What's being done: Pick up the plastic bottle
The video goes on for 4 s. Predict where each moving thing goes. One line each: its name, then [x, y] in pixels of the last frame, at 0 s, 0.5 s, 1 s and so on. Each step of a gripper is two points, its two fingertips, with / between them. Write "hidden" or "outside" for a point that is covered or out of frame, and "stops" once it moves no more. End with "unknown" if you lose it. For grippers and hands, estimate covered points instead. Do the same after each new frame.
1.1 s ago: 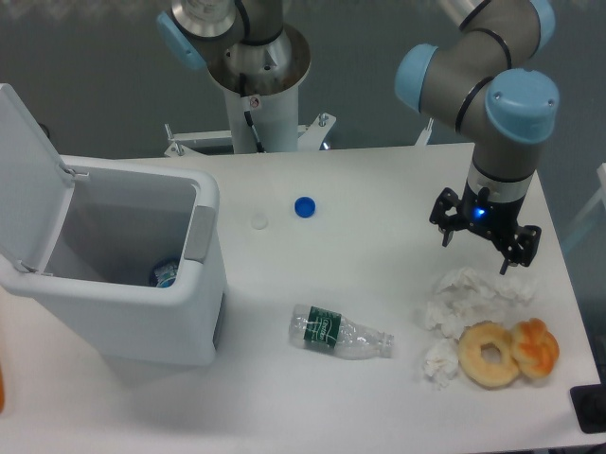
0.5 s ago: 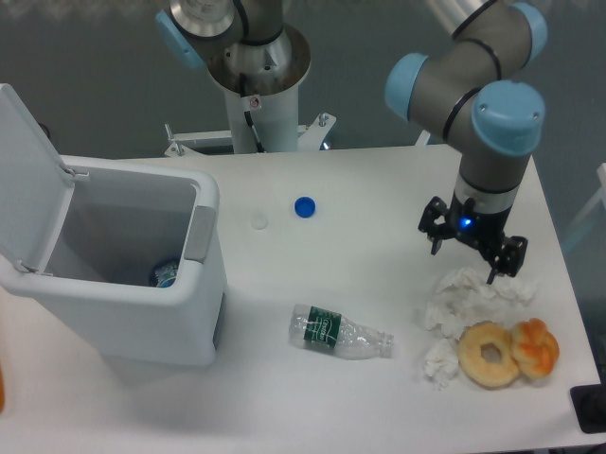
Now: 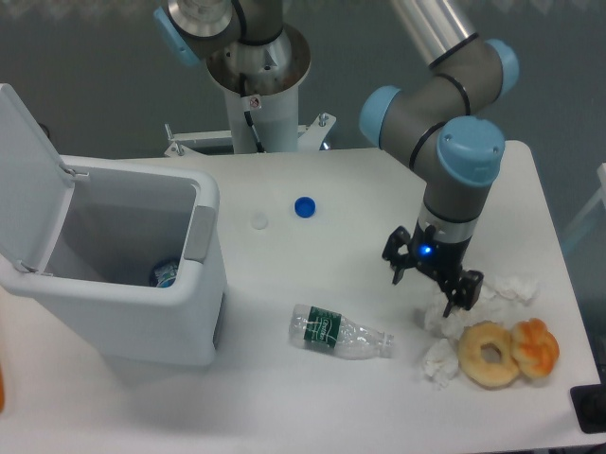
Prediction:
clear plastic bottle with green label: [340, 333] [340, 333] [340, 333] [340, 333] [339, 335] [333, 354] [336, 357] [357, 352] [406, 309]
gripper: [444, 308]/[398, 278] [405, 344]/[371, 304] [386, 354]/[358, 311] [389, 365]/[362, 323] [390, 351]/[373, 322] [387, 352]/[371, 327] [386, 347]/[375, 333] [407, 339]/[396, 330] [457, 282]/[447, 274]

